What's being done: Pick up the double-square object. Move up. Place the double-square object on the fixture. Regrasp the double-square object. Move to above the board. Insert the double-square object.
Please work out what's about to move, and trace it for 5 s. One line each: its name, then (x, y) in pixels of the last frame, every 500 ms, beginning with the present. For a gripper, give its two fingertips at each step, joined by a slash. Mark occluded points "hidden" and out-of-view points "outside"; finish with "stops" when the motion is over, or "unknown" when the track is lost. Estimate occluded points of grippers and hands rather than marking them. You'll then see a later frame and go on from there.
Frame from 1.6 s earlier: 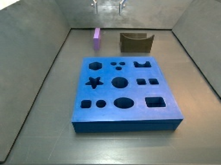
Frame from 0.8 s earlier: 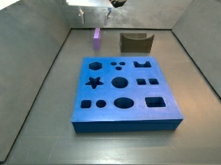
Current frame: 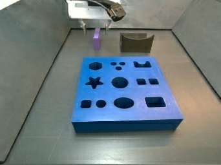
purple double-square peg: (97, 39) (96, 39) (95, 39) (95, 38) (95, 38) (95, 27) (94, 16) (93, 6) (93, 0) hidden hidden
gripper: (106, 35)/(87, 35) (106, 41)/(88, 41) (101, 40)/(93, 40) (101, 39)/(93, 40) (101, 38)/(93, 38) (101, 29)/(92, 29) (101, 19)/(92, 20) (101, 8)/(91, 9) outside outside outside

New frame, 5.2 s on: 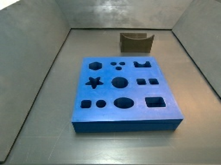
purple double-square peg: hidden (119, 0) (125, 0) (131, 0) (135, 0) (138, 1) (138, 15) (138, 30) (137, 31) stops
gripper: outside outside (131, 1)/(121, 2) (137, 2)/(127, 2) (141, 2)/(131, 2) (142, 8)/(132, 8) (140, 26)/(131, 26) (140, 40)/(132, 39) (147, 34)/(128, 34) (151, 20)/(130, 19) (154, 10)/(132, 8)

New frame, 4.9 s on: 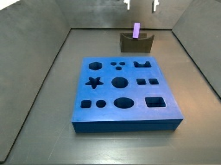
purple double-square peg: (136, 32) (136, 32) (136, 32) (136, 32) (136, 32) (136, 32) (136, 32) (136, 32) (136, 32) (138, 25) (140, 14)
gripper: (154, 12)/(131, 11) (158, 0)/outside (158, 2)/outside (157, 1)/outside outside outside outside (147, 18)/(126, 16) (145, 32)/(125, 31) (141, 37)/(130, 37) (144, 23)/(135, 23)

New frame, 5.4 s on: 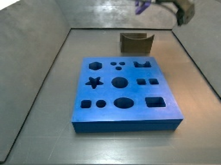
purple double-square peg: (143, 4) (143, 0) hidden hidden hidden hidden hidden hidden (120, 2) (142, 13) (153, 37)
gripper: (148, 6)/(139, 7) outside outside outside outside outside outside outside outside (157, 4)/(136, 4) (164, 36)/(146, 37)

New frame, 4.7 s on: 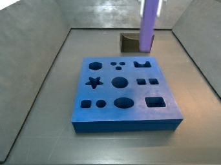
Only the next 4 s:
purple double-square peg: (148, 23) (155, 46) (150, 52) (144, 58) (144, 62) (146, 61) (149, 64) (150, 63) (147, 67)
gripper: (161, 18)/(141, 19) (165, 44)/(147, 45) (160, 52)/(143, 52) (151, 60)/(136, 56) (150, 63)/(137, 58) (148, 64)/(139, 57) (149, 67)/(144, 58) (148, 66)/(146, 58) (146, 69)/(143, 61)

